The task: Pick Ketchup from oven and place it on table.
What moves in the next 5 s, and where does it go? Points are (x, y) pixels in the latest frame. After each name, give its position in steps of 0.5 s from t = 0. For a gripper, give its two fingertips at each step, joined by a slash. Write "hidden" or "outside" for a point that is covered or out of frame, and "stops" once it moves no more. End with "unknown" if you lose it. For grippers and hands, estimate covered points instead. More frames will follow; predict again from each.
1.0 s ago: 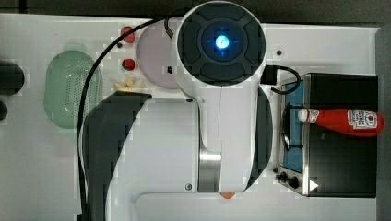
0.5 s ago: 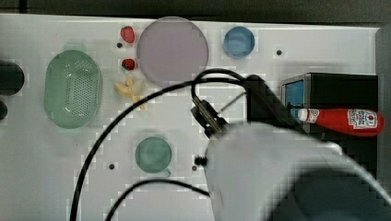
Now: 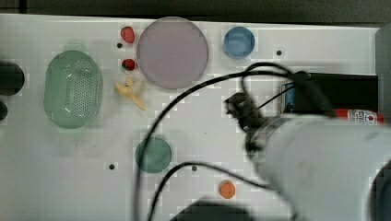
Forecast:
red ketchup bottle: (343, 120) (343, 120) (343, 120) (341, 122) (338, 124) (337, 125) (337, 115) (318, 102) (230, 71) hidden hidden
gripper: (266, 154)/(239, 112) (322, 145)/(311, 108) (366, 148)/(363, 112) (376, 139)/(377, 105) (351, 144)/(351, 114) (352, 138)/(354, 116) (354, 138)/(355, 115) (340, 115)/(337, 88) (258, 77)/(245, 48) (218, 90)/(201, 68) (203, 117)/(189, 100)

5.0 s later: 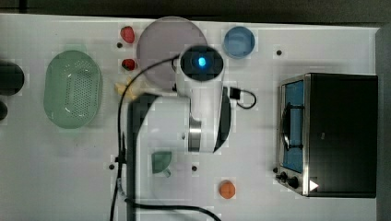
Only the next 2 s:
gripper: (203, 119)/(189, 103) (213, 131)/(201, 115) (218, 135)/(204, 116) (213, 130)/(195, 107) (221, 108)/(192, 74)

